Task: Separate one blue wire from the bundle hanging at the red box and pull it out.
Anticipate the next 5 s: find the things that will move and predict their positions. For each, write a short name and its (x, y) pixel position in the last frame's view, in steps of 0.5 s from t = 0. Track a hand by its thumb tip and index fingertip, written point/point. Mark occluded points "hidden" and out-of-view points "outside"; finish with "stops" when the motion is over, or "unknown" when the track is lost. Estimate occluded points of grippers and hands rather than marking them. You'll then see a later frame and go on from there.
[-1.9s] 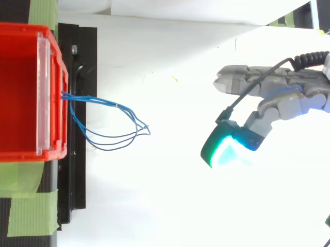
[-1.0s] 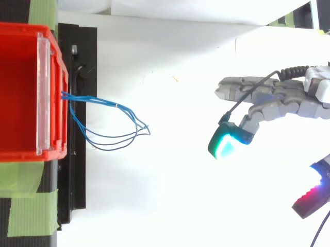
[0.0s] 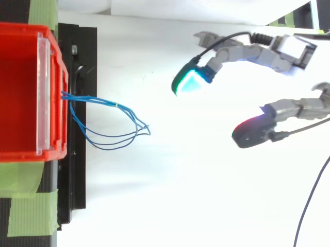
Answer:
blue wire bundle: (107, 119) (107, 119) (106, 120) (98, 123) (99, 120) (106, 115) (105, 116) (105, 117) (106, 119) (107, 120) (106, 122)
robot hand: (230, 131)/(180, 98) (204, 128)/(157, 96) (175, 125)/(138, 92) (140, 140)/(112, 110) (120, 151)/(95, 123) (124, 151)/(95, 123) (128, 142)/(97, 114) (129, 137)/(100, 109) (128, 136)/(103, 110) (127, 134)/(107, 112) (126, 138)/(105, 114)

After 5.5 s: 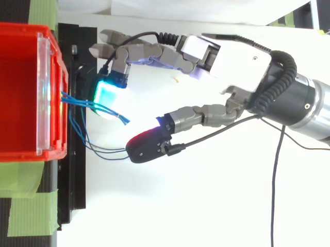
blue wire bundle: (106, 125) (104, 126) (105, 123) (105, 121) (105, 120) (105, 122) (105, 124) (107, 125) (108, 125) (108, 127) (112, 129)
robot hand: (124, 141)/(103, 116) (123, 149)/(102, 128) (123, 144)/(100, 128) (123, 139)/(98, 129) (125, 133)/(99, 124) (126, 130)/(101, 122) (123, 129)/(102, 125) (120, 125)/(103, 125) (119, 125)/(104, 126) (121, 129)/(107, 130) (124, 131)/(111, 134)

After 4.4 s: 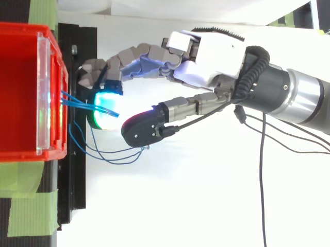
blue wire bundle: (107, 127) (111, 128) (115, 130) (119, 131) (122, 131) (124, 132) (126, 134) (133, 134) (128, 134) (127, 133) (136, 134)
robot hand: (120, 129)/(106, 130) (123, 131)/(110, 134) (126, 132)/(115, 137) (127, 129)/(118, 136) (129, 127)/(121, 137) (132, 131)/(127, 141) (136, 134)/(132, 145) (138, 134)/(134, 147) stops

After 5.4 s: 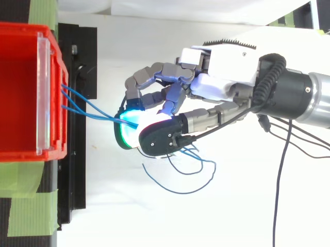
blue wire bundle: (145, 137) (140, 134) (135, 130) (132, 129) (133, 132) (130, 134) (134, 129) (136, 127) (140, 126) (145, 126) (148, 120)

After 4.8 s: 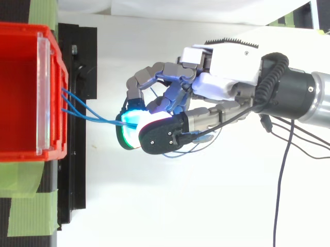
blue wire bundle: (147, 124) (150, 114) (159, 104) (162, 101) (165, 100) (161, 102) (169, 68) (173, 54) (172, 58) (171, 63) (169, 72)
robot hand: (138, 133)/(136, 147) (140, 127)/(137, 143) (154, 120)/(154, 129) (153, 118)/(153, 116) (155, 119)/(155, 111) (155, 123)/(155, 112) (159, 86)/(161, 76) (163, 58)/(166, 52) (165, 66)/(167, 58) (167, 75)/(168, 64) (169, 87)/(167, 77)

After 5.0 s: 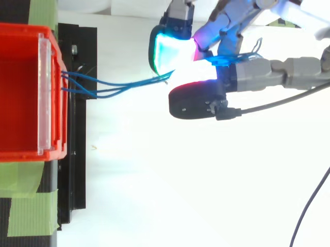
blue wire bundle: (169, 72) (170, 84) (171, 86) (171, 86) (171, 87) (171, 87) stops
robot hand: (169, 87)/(167, 77) (174, 101)/(170, 90) (176, 108)/(171, 91) (177, 110)/(172, 91) (174, 102)/(173, 93) (174, 103)/(173, 93) (175, 104)/(172, 93) (178, 114)/(172, 94) (177, 115)/(172, 95) (174, 106)/(173, 95) (173, 104)/(173, 95)

